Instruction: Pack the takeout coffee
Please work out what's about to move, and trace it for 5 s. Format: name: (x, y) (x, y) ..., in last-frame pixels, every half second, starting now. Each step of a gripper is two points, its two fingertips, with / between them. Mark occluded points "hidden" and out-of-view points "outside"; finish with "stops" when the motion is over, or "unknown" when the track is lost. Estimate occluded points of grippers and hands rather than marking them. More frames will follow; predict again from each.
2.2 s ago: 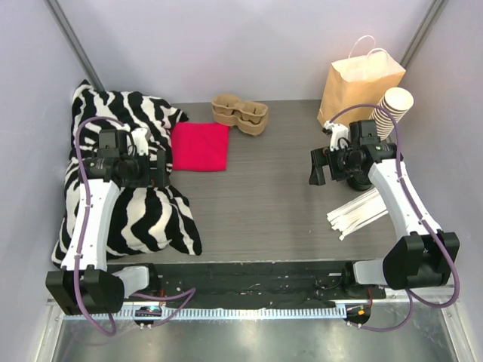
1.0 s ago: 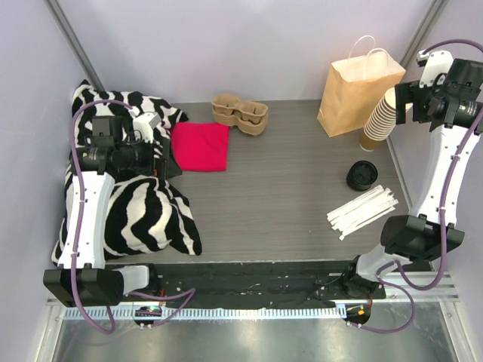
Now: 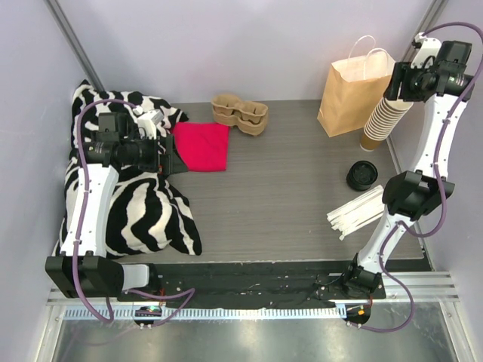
brown paper cup: (395, 105) (395, 105) (397, 102) (400, 99) (401, 97) (402, 96) (398, 87) (346, 102) (289, 142) (262, 184) (252, 201)
robot's left gripper: (167, 166)/(188, 168) (166, 166)/(187, 168) (166, 166)/(187, 168) (166, 164)/(187, 165) (166, 164)/(187, 165) (166, 160)/(187, 162) (167, 160)/(188, 162) (167, 160)/(188, 161) (157, 168)/(181, 165) (156, 166)/(179, 162) (158, 166)/(181, 161)
robot's right gripper: (385, 95)/(403, 95) (381, 102)/(391, 102) (386, 99)/(387, 99) (392, 96)/(392, 96) (395, 92)/(396, 92) (396, 92)/(397, 92) (393, 85)/(393, 85) (349, 76)/(349, 76) (264, 180)/(264, 180) (255, 187)/(255, 187) (246, 200)/(247, 199)

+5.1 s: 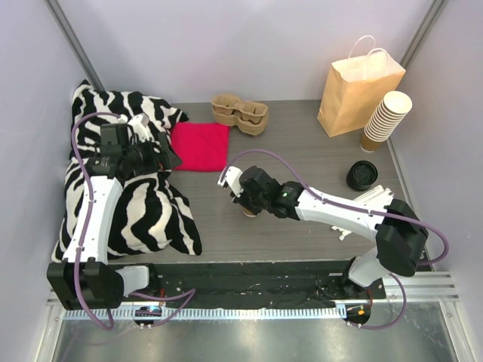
black plastic lid: (363, 173) (363, 173) (363, 173) (363, 173) (363, 173) (363, 173) (363, 173) (363, 168) (358, 157) (296, 170) (269, 200)
robot's left gripper: (158, 167)/(181, 161) (159, 166)/(182, 160) (160, 158)/(182, 155) (166, 155)/(187, 155) (169, 156)/(189, 156) (169, 156)/(189, 156) (169, 157)/(189, 157) (170, 158)/(189, 157) (170, 158)/(189, 159) (192, 157)/(205, 177) (242, 190)/(238, 224)
robot's right gripper: (246, 202)/(247, 200) (241, 210)/(249, 196) (273, 138)/(290, 125) (354, 153)/(365, 150) (351, 171)/(360, 171) (349, 169)/(358, 168) (348, 174)/(356, 174) (352, 175)/(352, 175) (347, 155)/(347, 155) (285, 180)/(285, 180) (268, 214)/(268, 214)

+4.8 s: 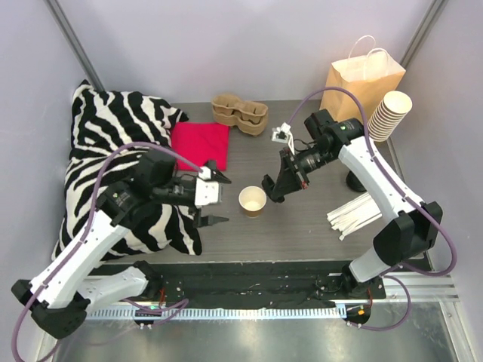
black plastic lid: (272, 189) (263, 220) (262, 225) (254, 195) (245, 152) (247, 137) (246, 137) (244, 137) (245, 138) (249, 146) (261, 183)
robot's left gripper: (230, 183)/(229, 218) (259, 198)/(252, 230) (263, 214)/(258, 231) (251, 216)/(251, 223) (247, 148)/(251, 150) (246, 136)/(249, 135) (244, 137)/(248, 136) (244, 136)/(247, 135) (244, 138)/(247, 136) (233, 146)/(249, 140) (198, 168)/(217, 164)
robot's right gripper: (272, 196)/(272, 196) (264, 226)/(264, 226) (260, 232)/(260, 232) (260, 180)/(262, 173) (270, 135)/(286, 129) (260, 129)/(270, 128) (260, 128)/(268, 126) (257, 130)/(264, 130) (256, 135)/(257, 135) (261, 140)/(261, 140) (274, 179)/(274, 179)

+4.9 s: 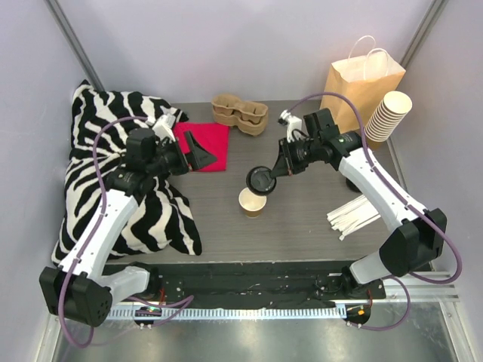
black plastic lid: (261, 180) (259, 197) (255, 194) stops
robot's left gripper: (197, 163)/(216, 158) (207, 186)/(223, 182) (217, 184)/(231, 180) (219, 185)/(231, 180) (220, 187)/(231, 182) (220, 187)/(231, 182) (221, 188)/(232, 182) (222, 187)/(233, 182) (223, 187)/(234, 182) (227, 188)/(235, 184) (235, 189)/(240, 187)
robot's right gripper: (273, 175)/(273, 175) (269, 188)/(269, 188) (264, 185)/(264, 185) (260, 189)/(261, 189) (260, 190)/(260, 190) (261, 186)/(261, 185) (262, 187)/(262, 187) (260, 187)/(260, 186) (261, 187)/(261, 187) (261, 188)/(261, 188) (258, 190)/(266, 186)

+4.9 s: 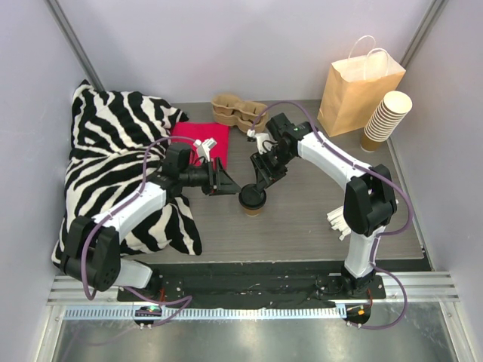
robot's left gripper: (235, 191)/(240, 188) (237, 188)/(241, 187) (244, 189)/(245, 188) (248, 186)/(248, 186) (245, 196)/(245, 196) (243, 189)/(243, 189) (250, 192)/(250, 192) stops
robot's right gripper: (258, 191)/(265, 187) (257, 182)/(262, 180) (252, 194)/(252, 194) (252, 198)/(252, 198) (251, 199)/(251, 199) (248, 198)/(249, 198) (253, 187)/(253, 187) (254, 187)/(254, 187) (256, 198)/(256, 198) (253, 176)/(253, 176) (253, 191)/(253, 191)

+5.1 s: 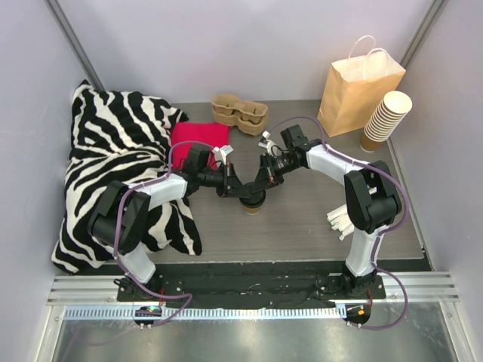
robot's left gripper: (250, 195)/(250, 195) (250, 195)/(250, 195) (250, 196)/(250, 196) (250, 196)/(250, 196) (250, 196)/(250, 196) (250, 196)/(250, 196) (250, 196)/(250, 196) (250, 195)/(250, 195) (248, 193)/(249, 193) (243, 181)/(247, 185) (249, 193)/(251, 197)
robot's right gripper: (253, 191)/(253, 191) (250, 171)/(250, 171) (252, 190)/(252, 190) (250, 163)/(250, 163) (249, 183)/(249, 183) (250, 172)/(251, 172) (253, 191)/(255, 190) (251, 186)/(253, 185) (257, 181)/(262, 179) (257, 185)/(262, 184) (256, 189)/(261, 188)

